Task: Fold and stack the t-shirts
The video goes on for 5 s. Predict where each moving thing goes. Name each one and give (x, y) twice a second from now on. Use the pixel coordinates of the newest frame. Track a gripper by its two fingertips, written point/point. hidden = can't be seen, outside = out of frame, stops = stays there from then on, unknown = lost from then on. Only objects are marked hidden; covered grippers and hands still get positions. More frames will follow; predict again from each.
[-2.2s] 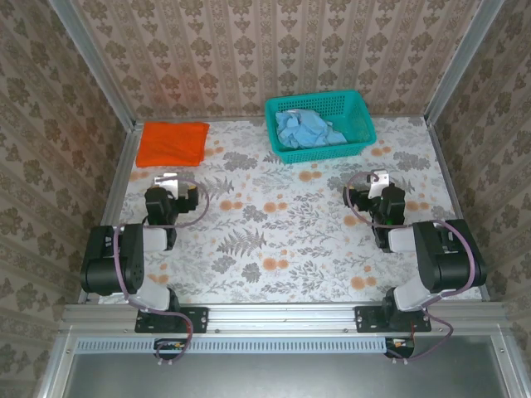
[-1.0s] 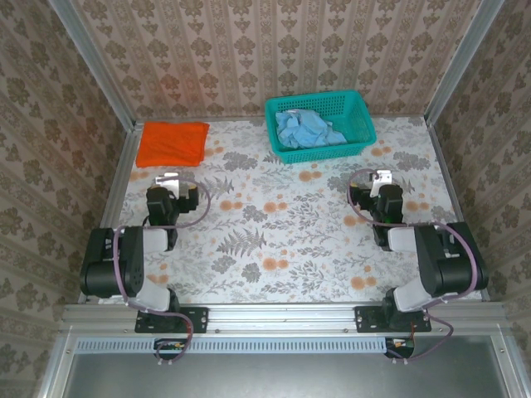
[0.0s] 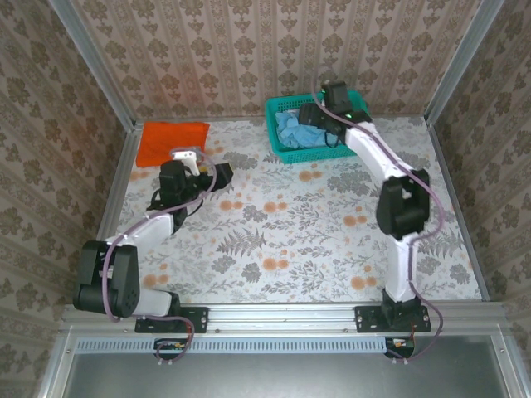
light blue t-shirt: (306, 129) (306, 129) (306, 128) (305, 128) (305, 129) (305, 129) (305, 127) (310, 106) (306, 118) (278, 198) (278, 206)
robot's left gripper: (207, 169)/(229, 166) (207, 172)/(231, 169) (208, 174)/(232, 171) (211, 173)/(236, 172) (214, 173)/(239, 173) (216, 172)/(240, 172) (217, 174)/(241, 174) (216, 173)/(241, 173) (219, 168)/(244, 169) (202, 183)/(230, 180) (211, 200)/(237, 196)
robot's right gripper: (305, 114)/(328, 118) (289, 131)/(302, 132) (303, 104)/(304, 104) (315, 69)/(323, 69) (281, 131)/(307, 128) (288, 124)/(311, 125) (290, 128)/(291, 128) (306, 71)/(308, 71) (307, 84)/(309, 84) (250, 161)/(278, 148) (365, 147)/(398, 155)

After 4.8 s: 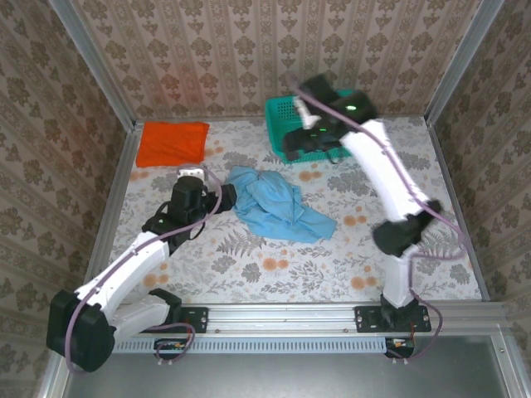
teal plastic basket: (319, 125) (319, 125) (319, 125) (335, 136) (380, 137) (395, 131) (400, 125) stops
robot's left gripper: (201, 193)/(229, 189) (218, 204)/(243, 201) (219, 201)/(244, 198) (219, 202)/(243, 200) (219, 202)/(243, 200) (219, 202)/(244, 199) (219, 203)/(243, 200) (215, 202)/(240, 198) (207, 199)/(230, 192) (224, 201)/(242, 197) (234, 207)/(241, 205)
robot's right gripper: (292, 152)/(324, 142) (363, 152)/(386, 168) (331, 140)/(346, 155) (357, 152)/(358, 155) (409, 164)/(409, 168) (414, 149)/(414, 152) (423, 147)/(423, 151) (434, 140)/(435, 153) (408, 132)/(415, 156) (306, 198)/(324, 205) (298, 211)/(302, 213)

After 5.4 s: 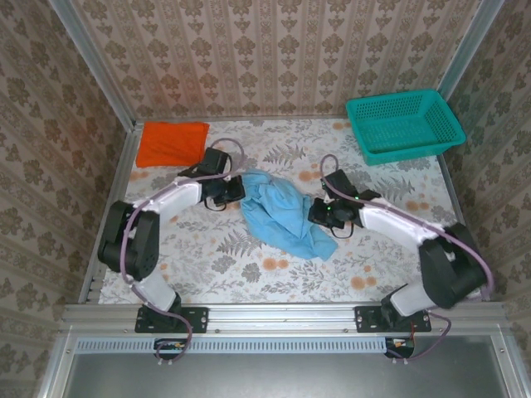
light blue t-shirt: (283, 216) (261, 218) (261, 219) (261, 220) (261, 220) (270, 168) (281, 119) (286, 148) (288, 182) (289, 210) (289, 210)
robot's left gripper: (242, 195)/(242, 195) (213, 200)/(222, 196) (213, 207)/(234, 199) (225, 199)/(236, 195) (231, 197)/(235, 196) (234, 140)/(234, 140) (234, 85)/(234, 85) (254, 93)/(254, 93) (237, 153)/(246, 153) (211, 187)/(229, 182) (234, 204)/(249, 202)
robot's right gripper: (311, 218)/(315, 219) (316, 219)/(326, 223) (293, 218)/(306, 223) (286, 215)/(294, 218) (290, 216)/(291, 216) (313, 171)/(314, 172) (333, 140)/(333, 141) (334, 143)/(334, 144) (318, 201)/(321, 202) (345, 219)/(360, 231) (352, 218)/(362, 225)

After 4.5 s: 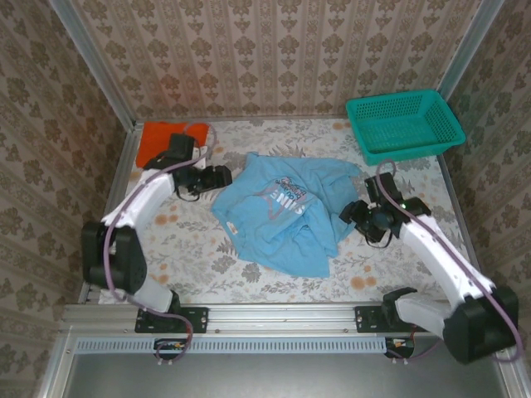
light blue t-shirt: (289, 210) (289, 210) (280, 203) (284, 190) (284, 190) (284, 190) (283, 190) (283, 190) (281, 190) (280, 190) (282, 195)
robot's left gripper: (212, 187)/(229, 181) (234, 203)/(249, 201) (219, 183)/(233, 182) (223, 160)/(245, 158) (237, 221)/(253, 220) (259, 259)/(273, 266) (261, 257)/(268, 262) (250, 251)/(250, 251) (219, 226)/(219, 226) (187, 216)/(187, 216) (178, 217)/(178, 217)
robot's right gripper: (345, 219)/(360, 231) (352, 218)/(362, 225) (360, 221)/(361, 223) (368, 215)/(380, 227) (340, 212)/(353, 221) (335, 211)/(348, 219) (334, 213)/(346, 220) (339, 217)/(340, 218) (334, 211)/(347, 219) (340, 217)/(340, 218) (348, 249)/(361, 259)

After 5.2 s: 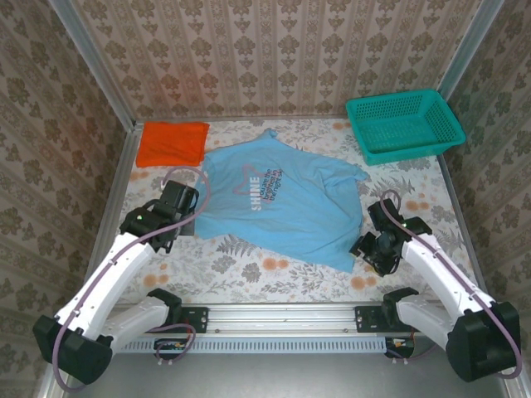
light blue t-shirt: (283, 199) (283, 200) (284, 201) (284, 200) (279, 174) (279, 119) (278, 220) (278, 243) (277, 235) (274, 201) (276, 191)
robot's left gripper: (177, 218)/(177, 218) (183, 220)/(183, 220) (184, 221)/(184, 221) (200, 224)/(200, 224) (210, 125)/(210, 125) (197, 151)/(197, 151) (184, 221)/(200, 221) (207, 193)/(220, 192) (229, 194)/(241, 193) (219, 159)/(231, 156) (213, 151)/(232, 144)
robot's right gripper: (355, 256)/(370, 268) (348, 262)/(359, 270) (354, 268)/(355, 269) (349, 248)/(349, 248) (354, 137)/(355, 138) (367, 164)/(368, 165) (354, 248)/(364, 257) (357, 223)/(367, 231) (335, 215)/(344, 221) (318, 167)/(330, 173) (320, 149)/(336, 156)

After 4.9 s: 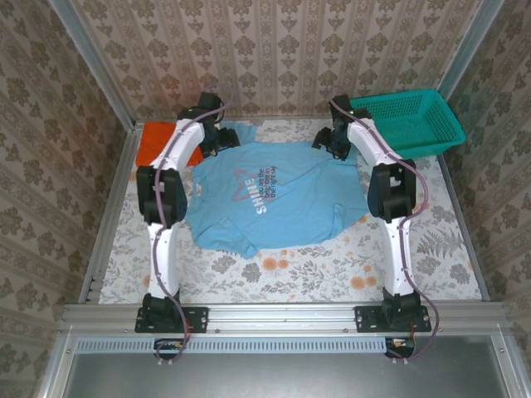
robot's left gripper: (215, 154)/(234, 147) (206, 216)/(218, 208) (221, 215)/(231, 207) (220, 215)/(229, 207) (220, 217)/(229, 209) (222, 219)/(230, 213) (223, 219)/(229, 214) (222, 222)/(228, 218) (224, 221)/(224, 220) (218, 221)/(218, 221) (211, 245)/(211, 245)
robot's right gripper: (318, 149)/(334, 156) (344, 196)/(356, 203) (334, 205)/(344, 210) (338, 208)/(339, 208) (343, 218)/(344, 218) (342, 218)/(342, 218) (342, 219)/(343, 219) (342, 219)/(343, 219) (343, 220)/(344, 220) (349, 228)/(349, 228) (361, 250)/(362, 250)

